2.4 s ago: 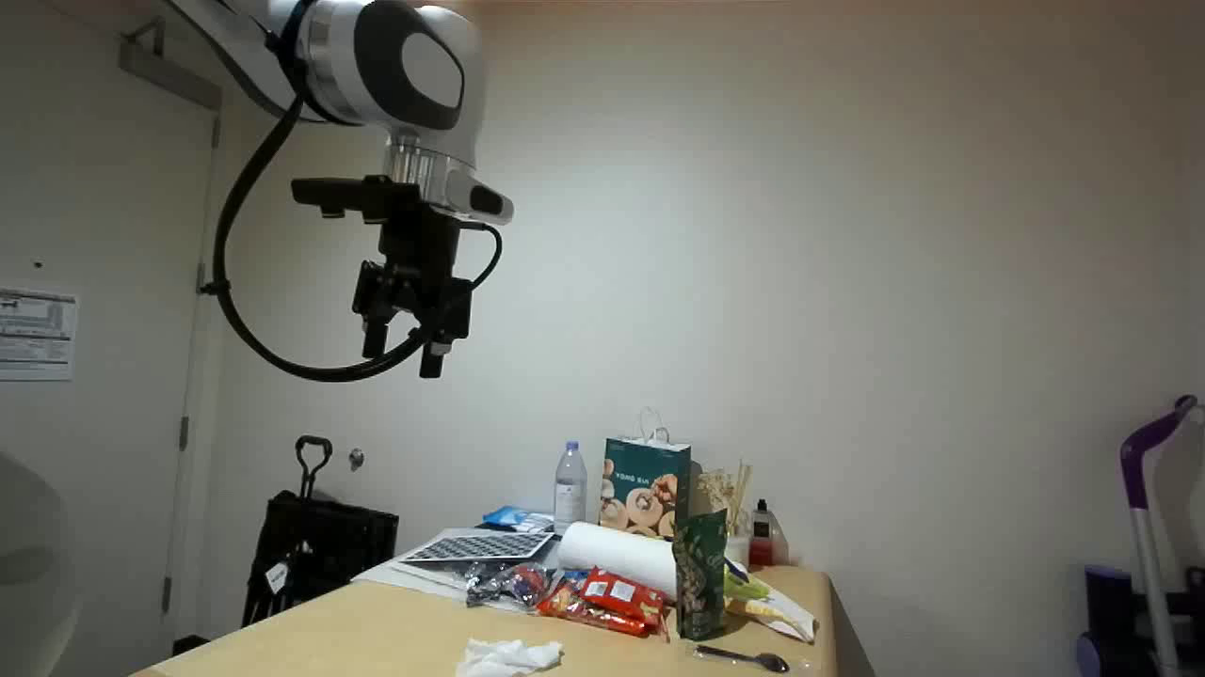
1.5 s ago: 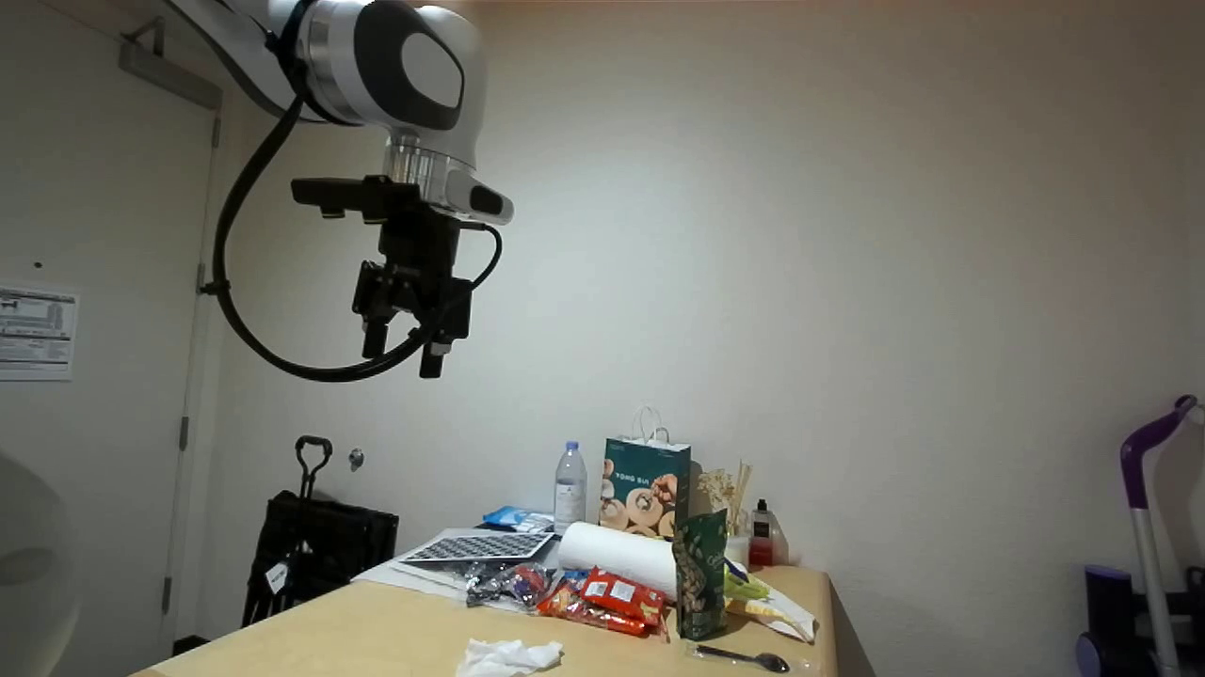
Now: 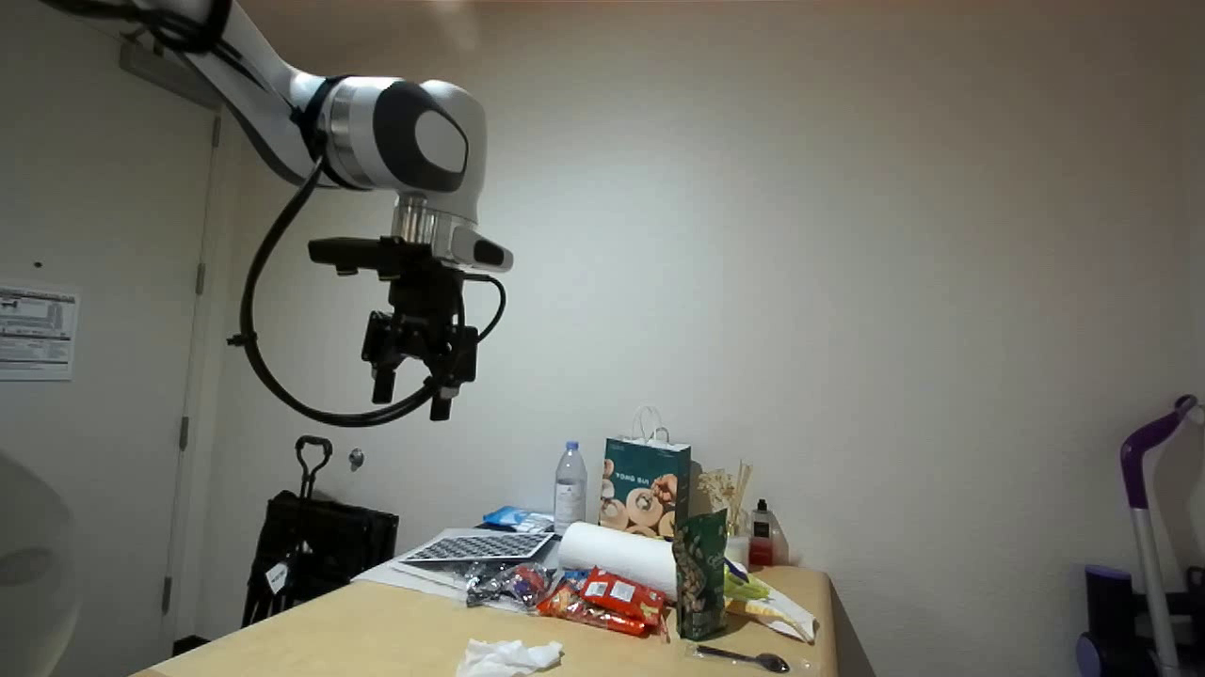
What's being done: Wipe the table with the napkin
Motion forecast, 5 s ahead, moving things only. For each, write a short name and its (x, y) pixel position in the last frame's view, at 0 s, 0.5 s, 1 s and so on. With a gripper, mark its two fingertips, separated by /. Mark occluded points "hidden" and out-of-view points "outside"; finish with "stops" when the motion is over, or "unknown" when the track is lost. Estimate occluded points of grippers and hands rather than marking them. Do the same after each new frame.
gripper: (437, 419)/(385, 403) (448, 447)/(394, 435) (460, 485)/(411, 470) (449, 542)/(399, 529) (444, 559)/(394, 545) (432, 599)/(382, 583) (458, 602)/(414, 584) (466, 607)/(425, 590) (492, 630)/(459, 611) (493, 636)/(461, 618) (502, 645)/(471, 627)

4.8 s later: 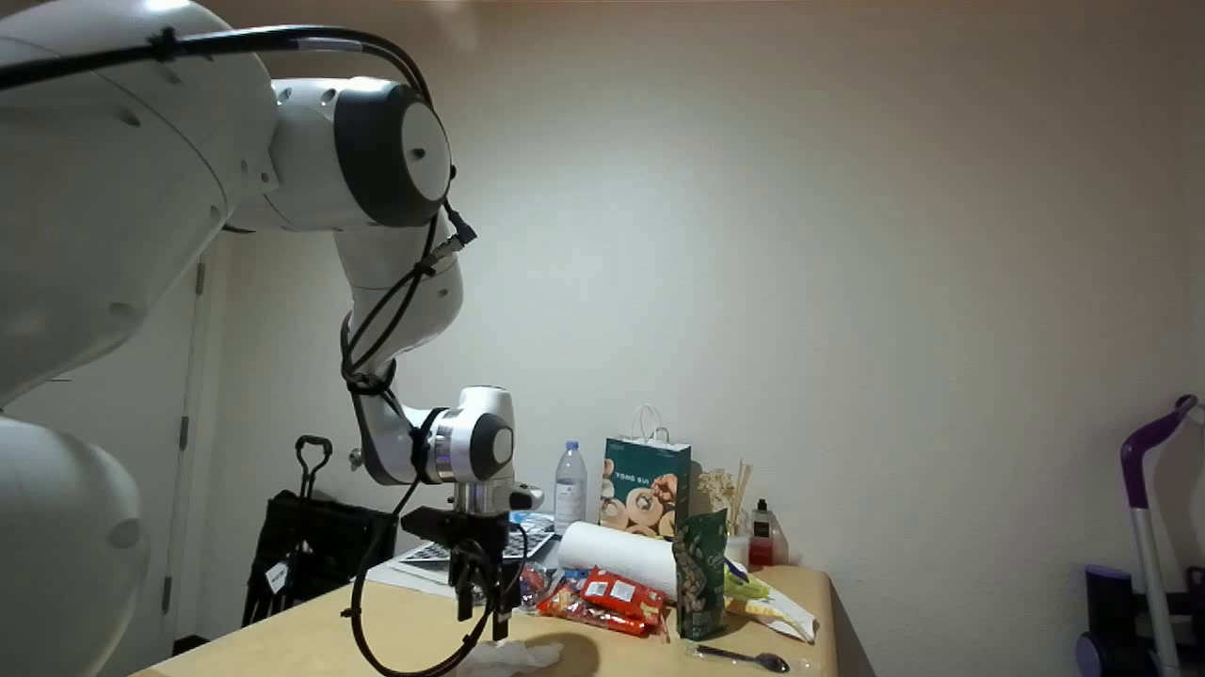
gripper: (498, 638)/(466, 620) (507, 654)/(487, 639) (510, 655)/(496, 641) (517, 654)/(498, 632) (529, 671)/(518, 646) (532, 662)/(530, 651) outside outside outside/(513, 666) (544, 663)/(537, 641) (517, 674)/(511, 651)

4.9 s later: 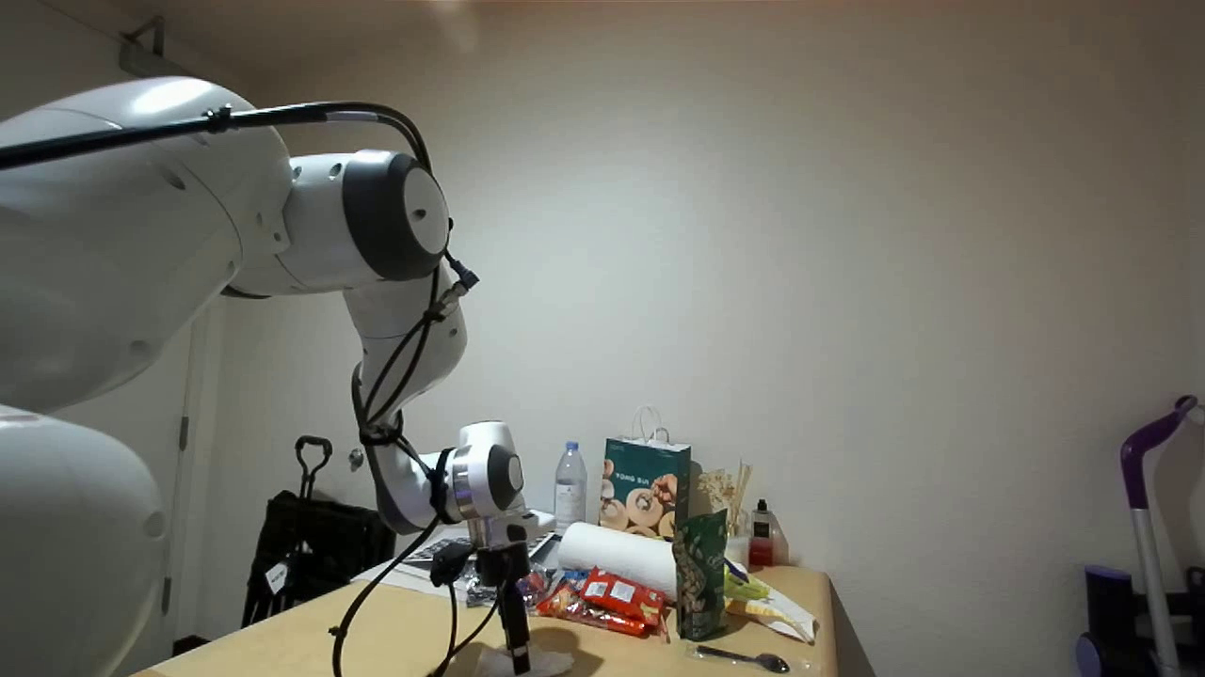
white paper napkin: (522, 664) (519, 664) (516, 662) (507, 657) (601, 671) hidden hidden hidden hidden hidden hidden
gripper: (523, 670)/(517, 647) outside/(507, 662) (506, 669)/(505, 664) (493, 663)/(493, 662) (588, 675)/(588, 675) outside outside outside outside outside outside

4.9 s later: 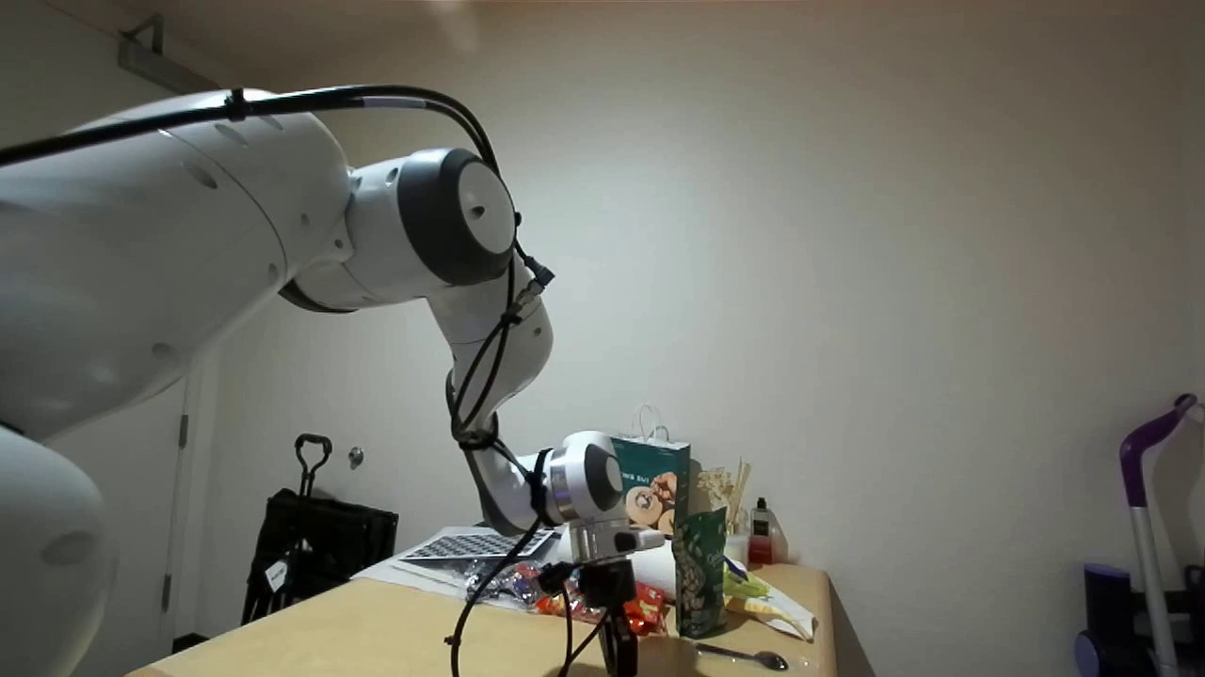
white paper napkin: hidden hidden (563, 671) (564, 671) (514, 663) (491, 658) (452, 653) (490, 656) (551, 664) (561, 664) hidden
gripper: outside outside outside outside (497, 670)/(497, 670) (492, 669)/(492, 669) (440, 659)/(440, 660) (493, 663)/(493, 663) (538, 675)/(538, 675) outside outside

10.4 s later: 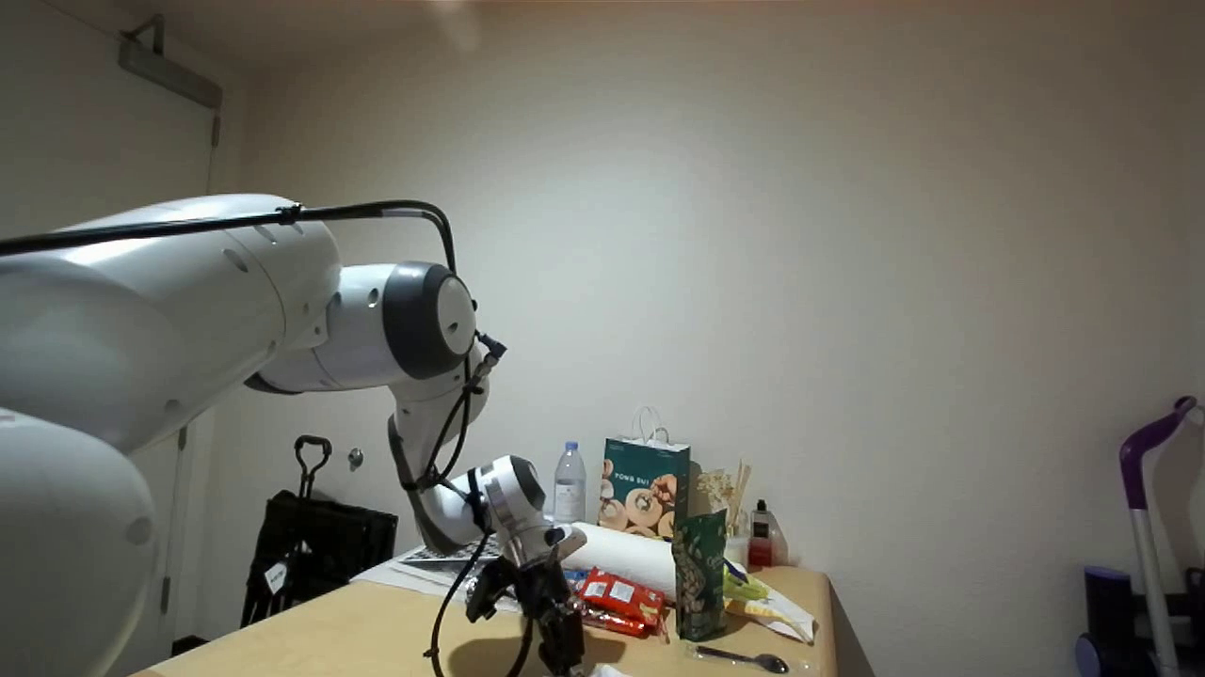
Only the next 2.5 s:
white paper napkin: (593, 675) (543, 667) (525, 665) (484, 656) stops
gripper: outside outside (512, 673)/(512, 673) (482, 659)/(478, 665) (494, 629)/(479, 654) (485, 604)/(461, 623)

